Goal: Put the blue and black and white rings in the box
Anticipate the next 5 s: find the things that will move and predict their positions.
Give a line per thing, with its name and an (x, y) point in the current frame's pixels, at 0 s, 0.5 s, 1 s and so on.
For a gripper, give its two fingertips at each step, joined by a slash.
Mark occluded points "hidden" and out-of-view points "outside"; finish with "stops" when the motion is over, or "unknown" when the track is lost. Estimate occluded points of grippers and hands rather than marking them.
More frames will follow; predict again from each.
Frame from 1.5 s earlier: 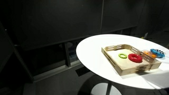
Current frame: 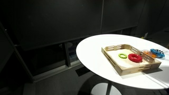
blue ring: (157, 53) (157, 53) (157, 53) (157, 53) (157, 53) (157, 53) (157, 53) (157, 53) (157, 53) (156, 50) (152, 46)
black and white ring: (159, 51) (159, 51) (159, 51) (159, 51) (159, 51) (159, 51) (159, 51) (159, 52) (159, 52) (158, 48) (154, 45)
gripper: outside outside outside/(166, 42) outside/(164, 42) (167, 44)/(158, 46) (164, 47)/(155, 49) (162, 49)/(153, 51) (159, 52)/(150, 52) (156, 52)/(152, 52) (155, 49)/(151, 49) (151, 45)/(147, 45)

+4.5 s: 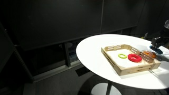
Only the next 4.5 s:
blue ring: (156, 50) (152, 46) (145, 44) (139, 45) (135, 47) (131, 49) (127, 53) (126, 54) stops
black and white ring: (158, 49) (154, 45) (147, 43) (141, 44) (137, 46) (131, 49) (120, 55) (116, 58) stops
gripper: (155, 49)/(152, 49) (151, 46)/(148, 46) (143, 43)/(139, 43) (140, 43)/(137, 44) (138, 45)/(135, 45) (130, 49)/(127, 50) (131, 50)/(126, 52) (137, 47)/(132, 49) (149, 37)/(144, 41) (161, 27)/(156, 31)

